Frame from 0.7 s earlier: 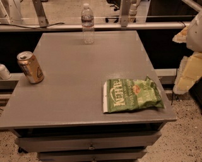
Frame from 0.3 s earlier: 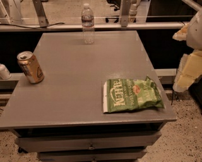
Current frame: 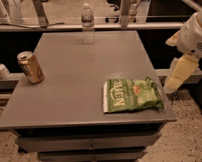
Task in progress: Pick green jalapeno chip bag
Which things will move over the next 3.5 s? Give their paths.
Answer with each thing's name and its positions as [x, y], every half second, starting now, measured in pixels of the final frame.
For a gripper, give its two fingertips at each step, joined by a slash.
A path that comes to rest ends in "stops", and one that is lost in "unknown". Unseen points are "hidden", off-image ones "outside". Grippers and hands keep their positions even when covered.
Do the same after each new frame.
green jalapeno chip bag: [134, 95] [134, 95] [134, 95] [133, 96] [129, 99] [132, 94] [129, 83] [123, 68]
robot gripper: [168, 91]/[167, 43] [155, 97]/[157, 56] [147, 102]/[151, 66] [141, 102]/[146, 75] [141, 95]/[142, 87] [143, 89]/[143, 84] [140, 78]/[141, 74] [135, 63]/[137, 59]

